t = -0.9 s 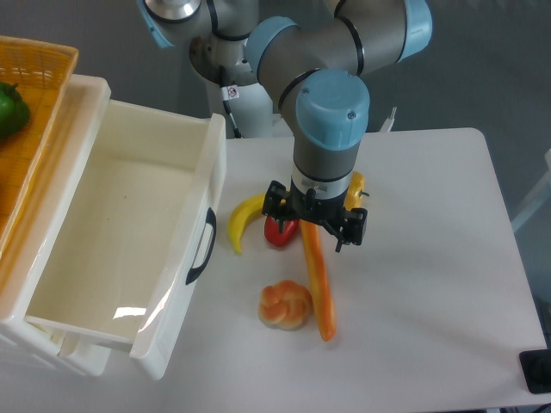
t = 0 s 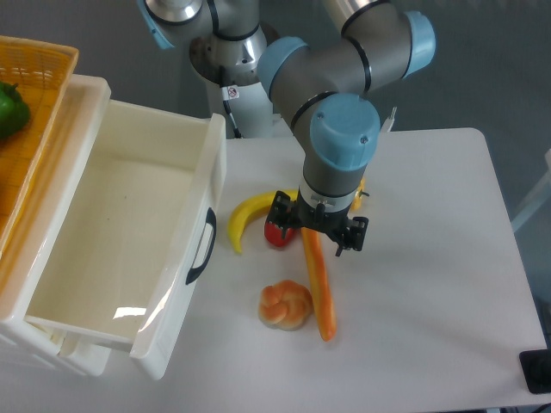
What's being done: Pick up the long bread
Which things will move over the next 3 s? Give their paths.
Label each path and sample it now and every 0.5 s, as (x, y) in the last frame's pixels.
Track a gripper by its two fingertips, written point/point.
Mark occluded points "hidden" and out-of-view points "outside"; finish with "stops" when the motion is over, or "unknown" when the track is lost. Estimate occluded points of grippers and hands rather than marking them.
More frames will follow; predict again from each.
long bread: (318, 274) (318, 274) (318, 274) (318, 274) (318, 274) (325, 278) (337, 257)
robot gripper: (282, 239)/(337, 256) (286, 252)/(339, 266) (290, 264)/(340, 275) (294, 277)/(342, 284) (308, 279)/(330, 282) (320, 281)/(337, 283) (331, 264)/(348, 267)

